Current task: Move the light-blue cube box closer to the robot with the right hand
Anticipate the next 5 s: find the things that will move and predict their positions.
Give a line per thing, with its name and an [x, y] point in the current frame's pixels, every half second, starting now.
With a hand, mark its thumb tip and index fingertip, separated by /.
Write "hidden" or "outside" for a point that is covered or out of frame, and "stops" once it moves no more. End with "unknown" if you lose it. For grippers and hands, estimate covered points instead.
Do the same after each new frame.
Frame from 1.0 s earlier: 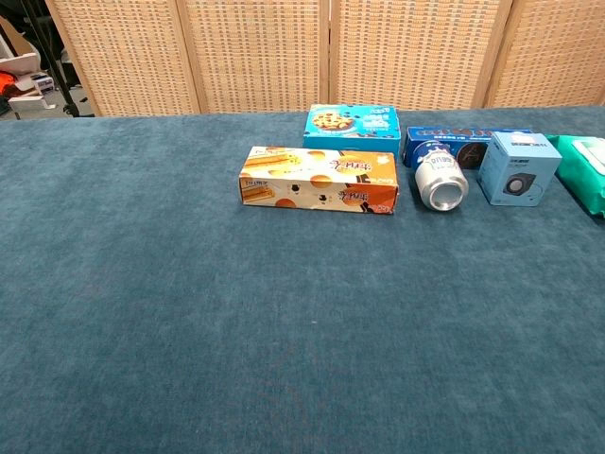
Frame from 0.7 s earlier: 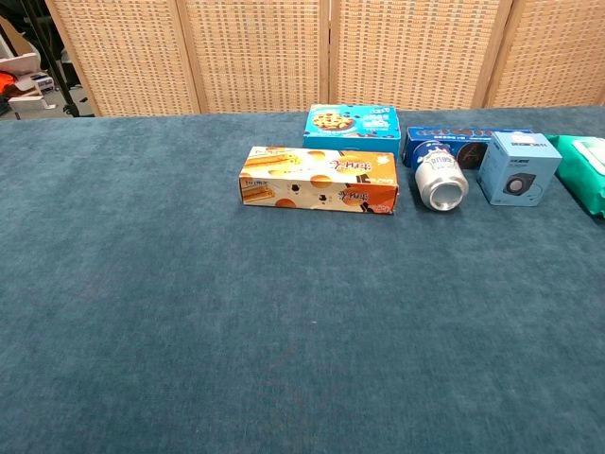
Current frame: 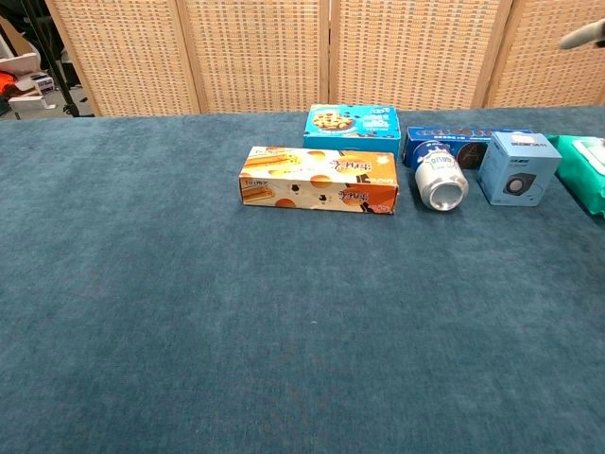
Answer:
light-blue cube box: [518, 168] [518, 168] [518, 168] [516, 148] [514, 153] [513, 212] [515, 256] [515, 256] [515, 256] [506, 249] [491, 244]
right robot hand: [603, 118]/[561, 44] [536, 180]/[491, 113] [522, 188]/[484, 123] [513, 166]/[495, 105] [516, 178]/[485, 109] [521, 238]/[472, 160] [532, 270]/[460, 182] [524, 269]/[434, 178] [534, 281]/[449, 202] [525, 268]/[472, 207] [511, 265]/[473, 195]

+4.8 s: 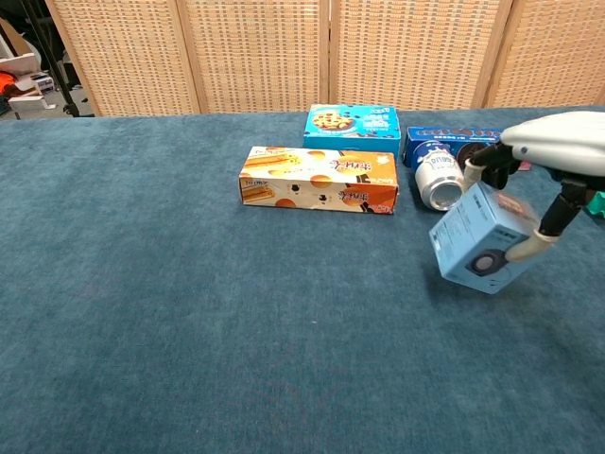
light-blue cube box: [488, 237] [497, 254] [510, 257] [511, 266] [511, 272] [511, 272] [509, 268] [496, 237] [493, 205] [489, 218] [489, 237]
right robot hand: [507, 256]/[468, 187] [518, 278]/[481, 207] [536, 270]/[498, 186] [558, 281]/[484, 186] [569, 291]/[467, 189] [533, 295]/[444, 215] [500, 299]/[447, 248] [480, 258]/[456, 214] [486, 210]/[472, 165] [486, 216]/[479, 174] [496, 226]/[483, 168]

